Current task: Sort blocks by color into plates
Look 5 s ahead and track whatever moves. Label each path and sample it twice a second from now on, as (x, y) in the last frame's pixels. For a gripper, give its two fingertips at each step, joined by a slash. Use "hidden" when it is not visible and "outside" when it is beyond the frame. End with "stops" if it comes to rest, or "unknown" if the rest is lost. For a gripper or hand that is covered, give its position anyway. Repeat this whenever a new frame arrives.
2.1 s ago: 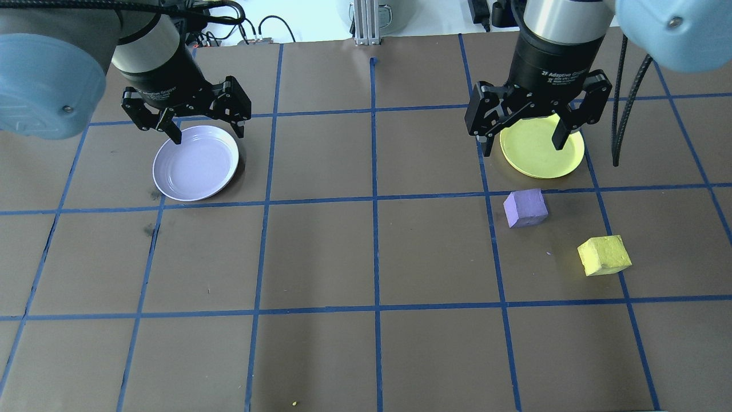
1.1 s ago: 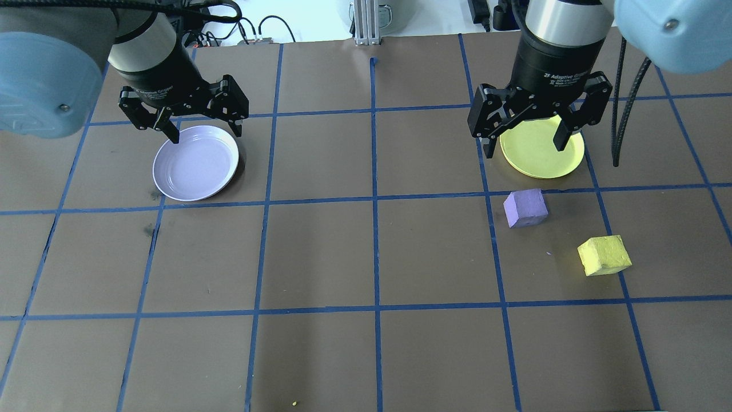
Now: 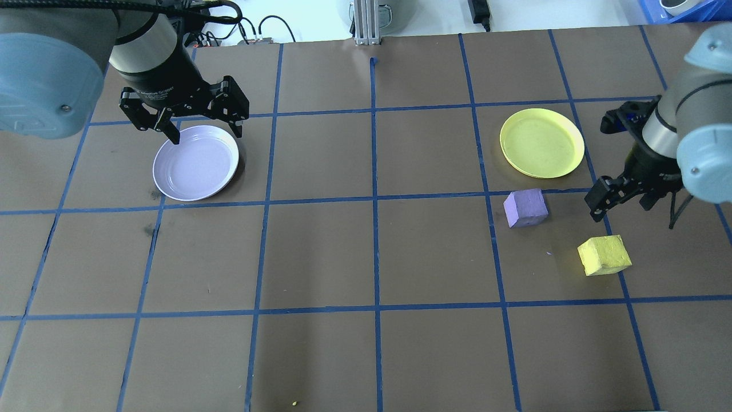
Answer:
yellow block: (604, 255) (604, 255) (602, 237) (594, 178) (565, 150) (550, 147) (547, 147) (547, 147) hidden hidden hidden
purple block: (525, 208) (525, 208) (525, 208) (525, 208) (525, 208) (525, 208) (525, 208) (525, 208) (523, 208) (490, 203) (372, 212)
right gripper: (597, 220)/(646, 208) (583, 256)/(626, 241) (585, 238)/(621, 223) (575, 180)/(610, 163) (549, 154)/(580, 136) (532, 151)/(569, 136) (513, 164)/(557, 155) (506, 193)/(549, 188) (509, 214)/(542, 206) (477, 207)/(509, 202) (356, 217)/(390, 213)

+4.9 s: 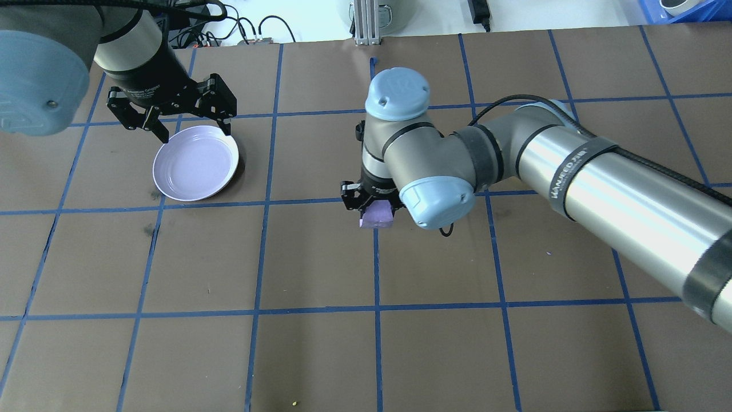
purple block: (376, 211) (336, 223) (337, 222) (337, 222) (337, 222) (337, 222) (337, 222) (337, 222) (337, 222) (340, 219) (299, 201)
left gripper: (166, 142)/(229, 134) (167, 143)/(229, 135) (166, 144)/(228, 137) (197, 160)/(256, 150) (257, 187)/(311, 173) (298, 211)/(346, 190) (313, 227)/(359, 207) (316, 232)/(360, 213) (319, 230)/(361, 212) (324, 223)/(353, 212) (283, 200)/(314, 195)
right gripper: (360, 215)/(395, 212) (318, 231)/(354, 225) (330, 220)/(378, 214) (397, 182)/(451, 182) (471, 161)/(534, 163) (496, 144)/(565, 146) (498, 150)/(567, 151) (499, 154)/(568, 156) stops

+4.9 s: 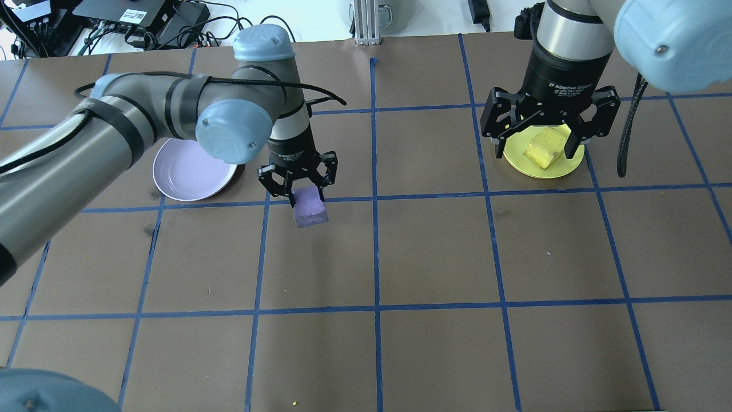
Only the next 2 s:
purple block: (309, 206) (219, 157) (194, 151) (191, 151) (198, 148)
left gripper: (293, 206)/(324, 200) (202, 151)/(229, 153) (176, 144)/(202, 148) (165, 142)/(197, 147) (154, 137)/(199, 141)

